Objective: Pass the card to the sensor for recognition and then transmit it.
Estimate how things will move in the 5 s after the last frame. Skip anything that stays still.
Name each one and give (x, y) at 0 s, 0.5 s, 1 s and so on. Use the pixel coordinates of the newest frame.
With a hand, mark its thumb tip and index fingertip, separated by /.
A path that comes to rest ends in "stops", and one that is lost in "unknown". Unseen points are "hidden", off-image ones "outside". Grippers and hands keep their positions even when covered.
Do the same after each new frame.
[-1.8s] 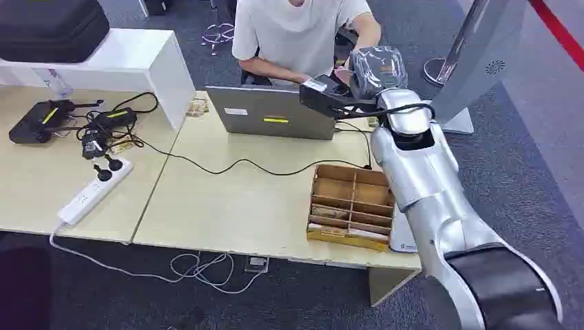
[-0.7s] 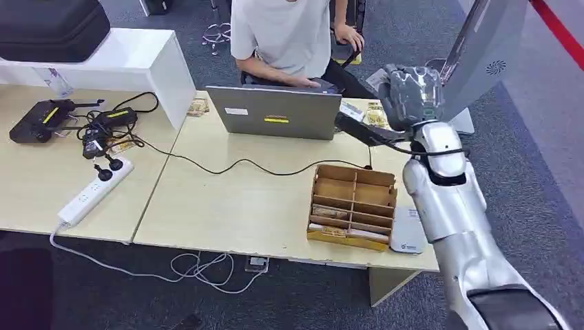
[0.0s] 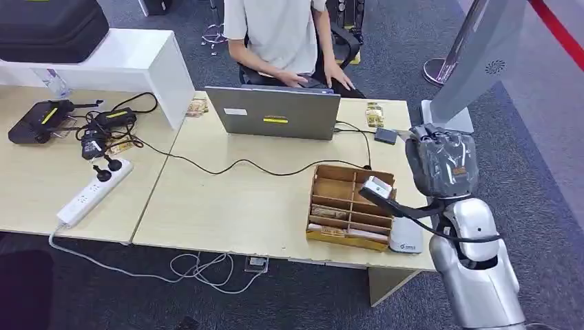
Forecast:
white card: (407, 136) (404, 148) (403, 166) (403, 185) (430, 195) (422, 211) (415, 219) (415, 219) (374, 134) (337, 65) (355, 76)
robot hand: (410, 142)/(412, 134) (406, 152)/(410, 144) (405, 171)/(408, 164) (404, 190)/(407, 183) (431, 201)/(435, 193) (423, 216)/(427, 208) (415, 225)/(419, 216) (415, 225)/(419, 215) (375, 141)/(378, 131) (337, 70)/(340, 59) (361, 76)/(363, 62)
human hand on the right: (329, 87)/(349, 89) (332, 88)/(351, 97) (335, 91)/(350, 98) (337, 93)/(350, 100) (338, 94)/(351, 100) (342, 96)/(354, 101) (344, 97)/(356, 101) (359, 70)/(369, 68) (357, 69)/(374, 80) (326, 64)/(330, 88) (349, 72)/(355, 83)

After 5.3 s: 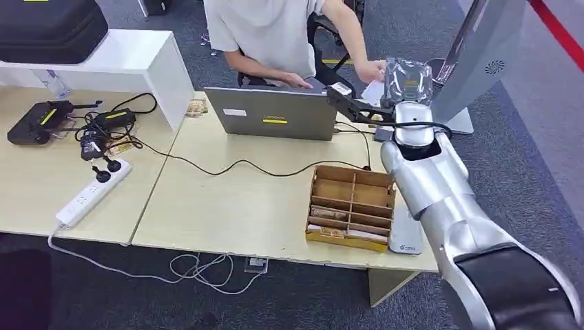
white card: (373, 93) (350, 111) (353, 110) (354, 110) hidden (354, 110) stops
robot hand: (383, 89)/(386, 75) (386, 100)/(394, 46) (365, 109)/(373, 43) (352, 129)/(359, 63) (332, 170)/(331, 107) (316, 209)/(308, 150) (315, 232)/(305, 177) (320, 249)/(309, 194) (326, 254)/(315, 200) (332, 256)/(323, 203) (333, 255)/(325, 202)
human hand on the right: (372, 80)/(383, 78) (342, 103)/(351, 112) (344, 106)/(360, 114) (343, 105)/(361, 116) (339, 101)/(357, 110) (340, 101)/(359, 112) (340, 99)/(358, 108) (340, 96)/(356, 103) (344, 97)/(357, 101) (349, 98)/(361, 101) (349, 98)/(361, 101)

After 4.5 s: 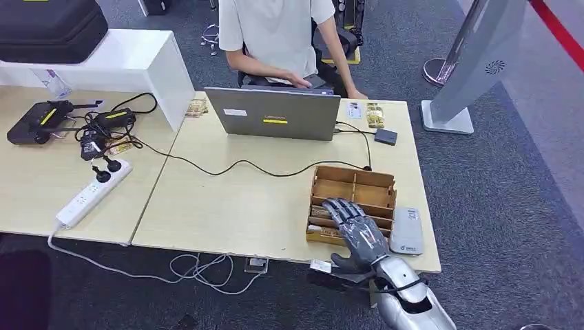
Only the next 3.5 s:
yellow snack packet: (333, 232) (333, 232) (333, 232) (333, 230) (333, 227) (327, 194) (315, 114) (322, 74)
robot hand: (332, 256)/(323, 203) (333, 255)/(325, 202) (334, 253)/(326, 201) (334, 241)/(329, 208) (334, 228)/(334, 218) (329, 196)/(328, 185) (319, 116)/(314, 101) (329, 75)/(325, 61)
human hand on the left: (310, 83)/(306, 88) (311, 83)/(306, 88) (311, 83)/(307, 88) (312, 83)/(308, 88) (313, 83)/(308, 88) (310, 83)/(307, 88) (306, 82)/(307, 88) (296, 74)/(299, 82)
human hand on the right: (349, 98)/(361, 101) (349, 98)/(361, 101) (349, 98)/(361, 101) (349, 98)/(361, 101) (348, 98)/(361, 101) (354, 89)/(362, 96) (370, 69)/(366, 84) (340, 60)/(345, 72)

